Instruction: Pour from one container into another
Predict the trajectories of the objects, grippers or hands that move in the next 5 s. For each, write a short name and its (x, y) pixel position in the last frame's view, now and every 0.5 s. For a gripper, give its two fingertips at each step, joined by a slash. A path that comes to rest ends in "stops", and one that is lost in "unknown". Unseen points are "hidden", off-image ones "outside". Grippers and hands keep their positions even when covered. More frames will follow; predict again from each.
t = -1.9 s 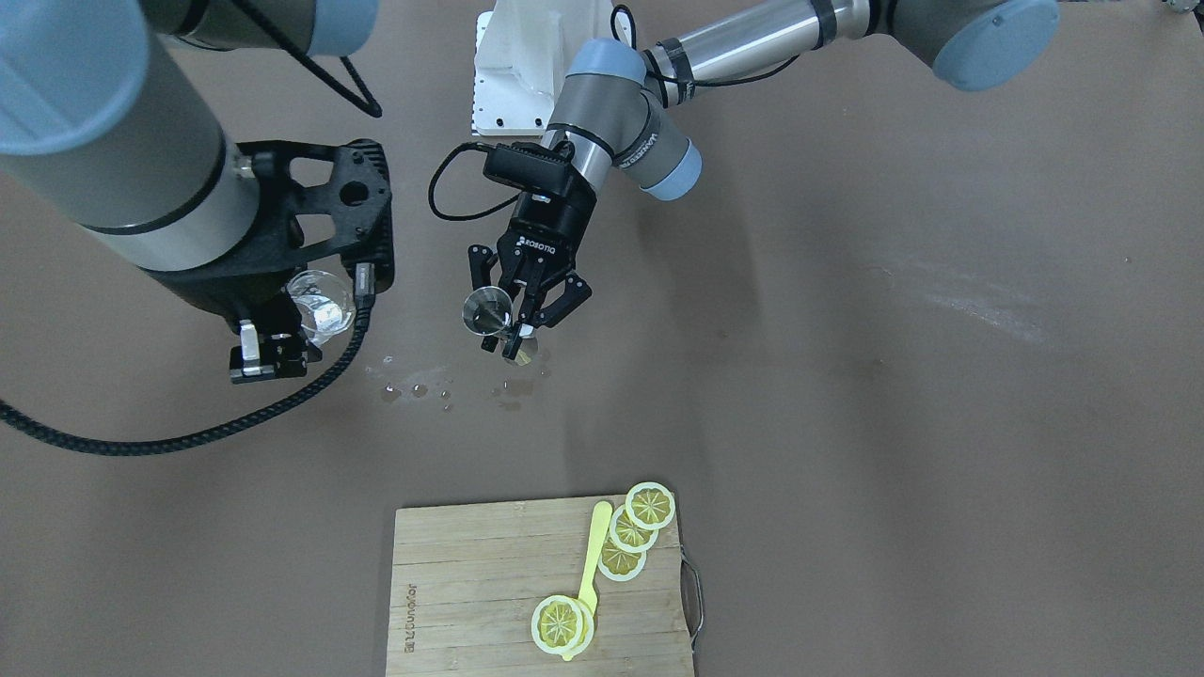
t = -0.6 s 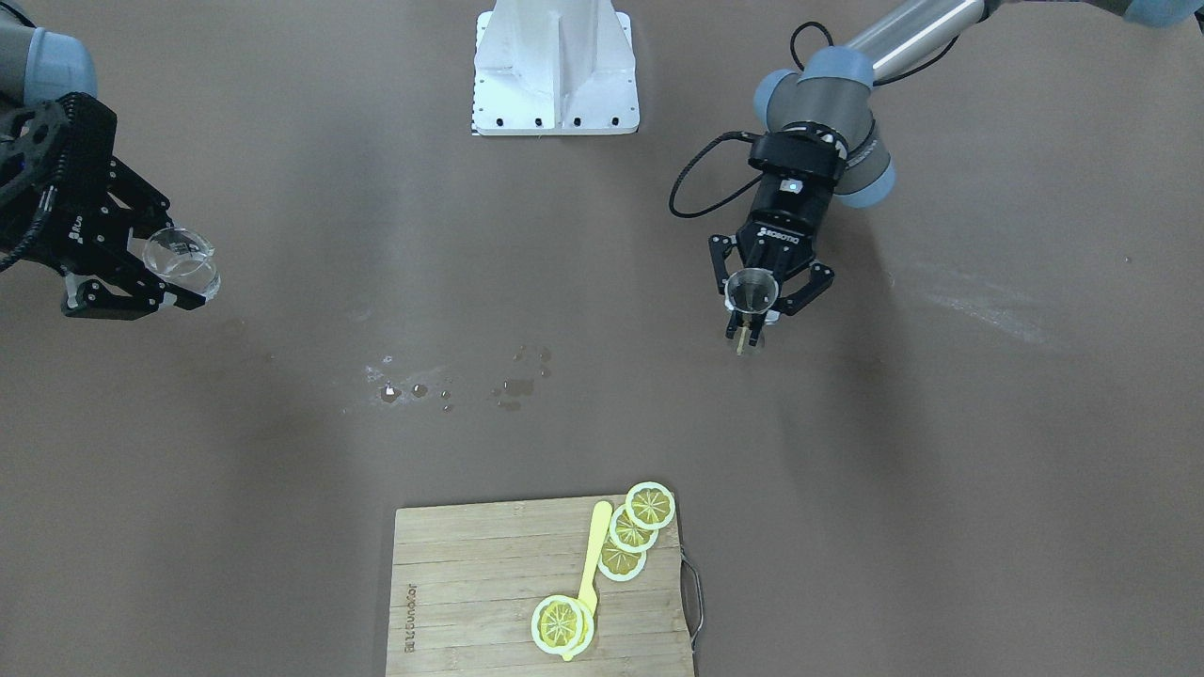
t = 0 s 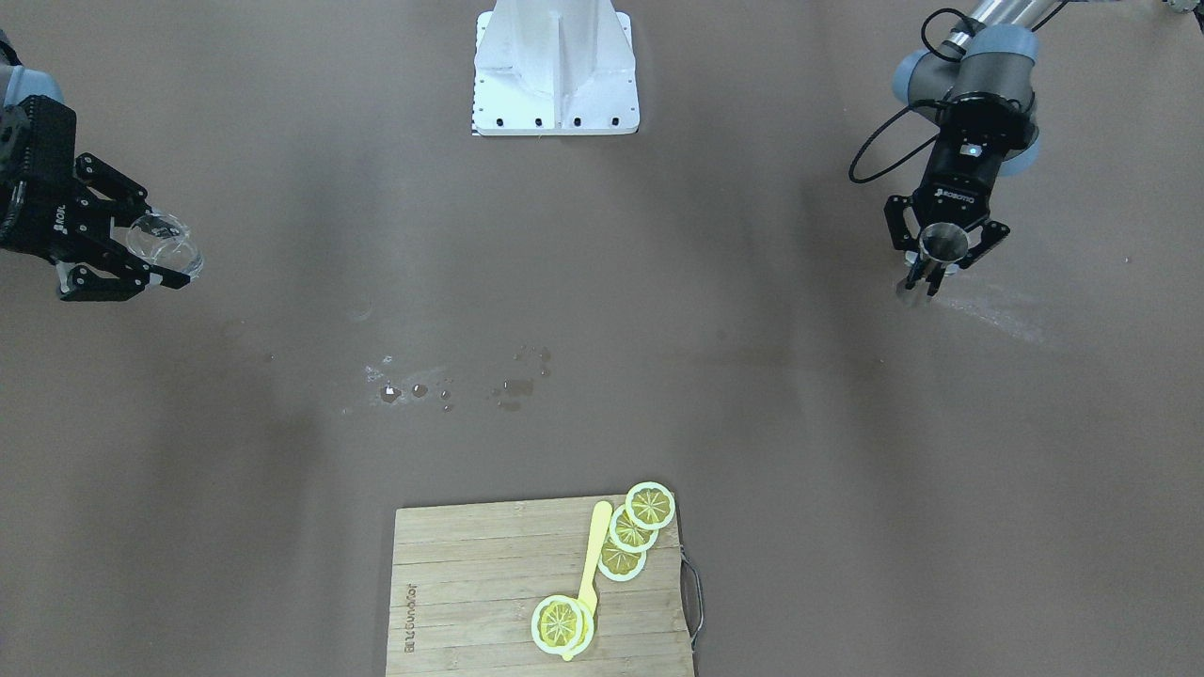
clear glass measuring cup: (164, 244) (195, 257) (225, 269) (251, 278) (270, 285) (280, 292) (284, 298) stops
steel double-cone jigger: (935, 258) (979, 267) (1024, 277) (1034, 283) (1011, 285) (987, 311) (962, 356) (959, 384) (959, 404) stops
robot's left gripper: (925, 295)/(908, 290) (1017, 293)/(1000, 289) (1060, 311)/(1043, 311) (1033, 305)/(1017, 307) (1014, 306)/(999, 309) (981, 323)/(967, 326) (969, 379)/(955, 384) (973, 419)/(960, 425) (969, 427)/(956, 433) (973, 422)/(946, 434) (996, 386)/(936, 413)
robot's right gripper: (189, 239)/(189, 279) (196, 245)/(200, 281) (228, 262)/(232, 294) (276, 271)/(281, 301) (287, 279)/(293, 309) (291, 290)/(296, 319) (293, 293)/(298, 323) (296, 284)/(302, 328) (291, 278)/(298, 334) (291, 272)/(298, 330) (296, 261)/(302, 321)

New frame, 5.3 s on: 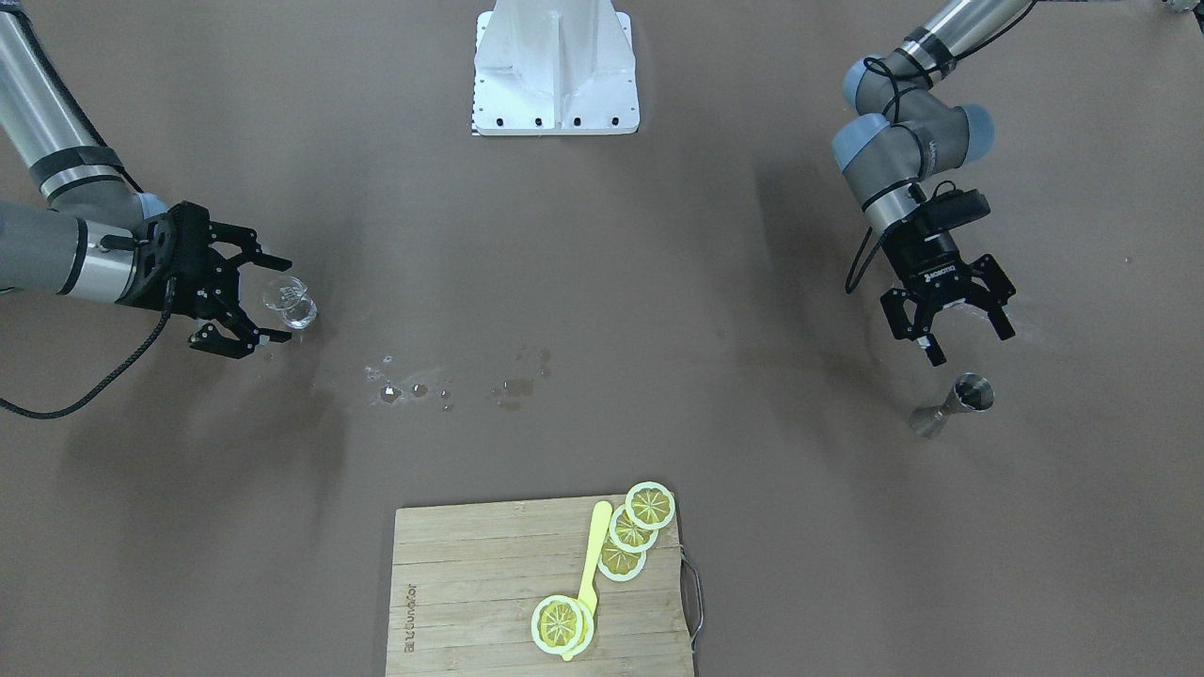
robot's left gripper: (1008, 342)/(945, 366) (1003, 304)/(936, 325) (964, 274)/(885, 289) (904, 268)/(822, 259) (912, 276)/(835, 247) (1084, 288)/(999, 257) outside/(1187, 256) outside outside outside outside
robot's right gripper: (290, 270)/(291, 335) (211, 342)/(168, 419) (57, 416)/outside outside outside outside outside outside stops

